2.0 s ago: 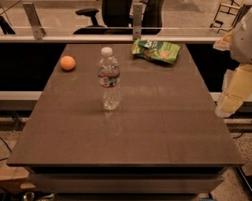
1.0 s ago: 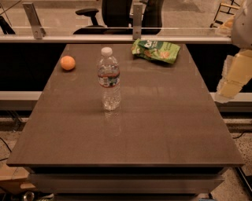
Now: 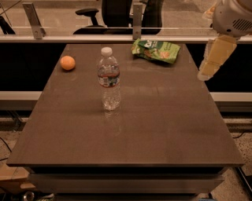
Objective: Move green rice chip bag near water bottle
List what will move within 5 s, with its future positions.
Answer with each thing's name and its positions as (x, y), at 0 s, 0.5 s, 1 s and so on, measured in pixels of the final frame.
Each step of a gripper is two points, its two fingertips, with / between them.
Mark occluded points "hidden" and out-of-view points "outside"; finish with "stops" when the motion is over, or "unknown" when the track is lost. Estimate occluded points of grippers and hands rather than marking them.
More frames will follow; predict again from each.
robot gripper: (203, 78)/(204, 16) (201, 69)/(204, 11) (196, 67)/(199, 10) (190, 63)/(192, 10) (178, 60)/(180, 13) (174, 60)/(177, 16) (170, 60)/(174, 20) (169, 61)/(172, 24) (165, 63)/(169, 28) (162, 65)/(166, 33) (160, 66)/(165, 37)

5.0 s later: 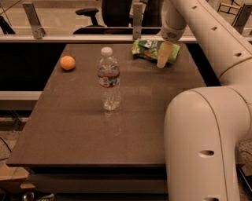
green rice chip bag: (156, 51) (156, 51) (156, 51) (156, 50) (156, 48) (156, 48) (158, 46) (160, 46) (163, 45) (165, 46) (165, 49)
robot gripper: (160, 66)/(165, 37) (160, 66)/(164, 40) (160, 63)/(163, 44) (160, 60)/(163, 48) (161, 57)/(162, 51) (162, 56)/(163, 51) (164, 55)/(165, 49) (166, 54)/(167, 49) (169, 54)/(170, 49) (171, 57)/(172, 50) (171, 60)/(172, 53)

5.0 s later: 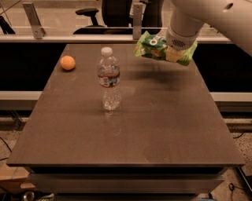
green rice chip bag: (165, 49) (169, 54) (172, 58) (171, 60) (167, 62) (164, 67) (164, 74) (163, 79) (160, 83) (157, 88) (157, 89)
robot gripper: (171, 60)/(172, 53) (174, 66)/(176, 58) (176, 70)/(179, 62) (176, 74)/(179, 66) (174, 77)/(176, 69) (170, 82)/(173, 74) (169, 89)/(172, 80) (169, 92)/(171, 83) (166, 95)/(167, 86) (164, 98)/(165, 89) (163, 99)/(164, 90)

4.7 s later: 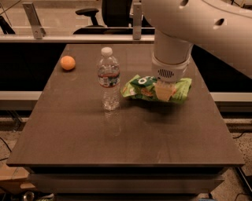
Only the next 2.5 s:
green rice chip bag: (157, 90) (157, 89) (156, 92) (155, 97) stops
robot gripper: (163, 99)/(164, 90) (163, 99)/(164, 90) (161, 105)/(164, 85) (157, 115)/(163, 78) (156, 118)/(162, 75) (161, 115)/(167, 72)

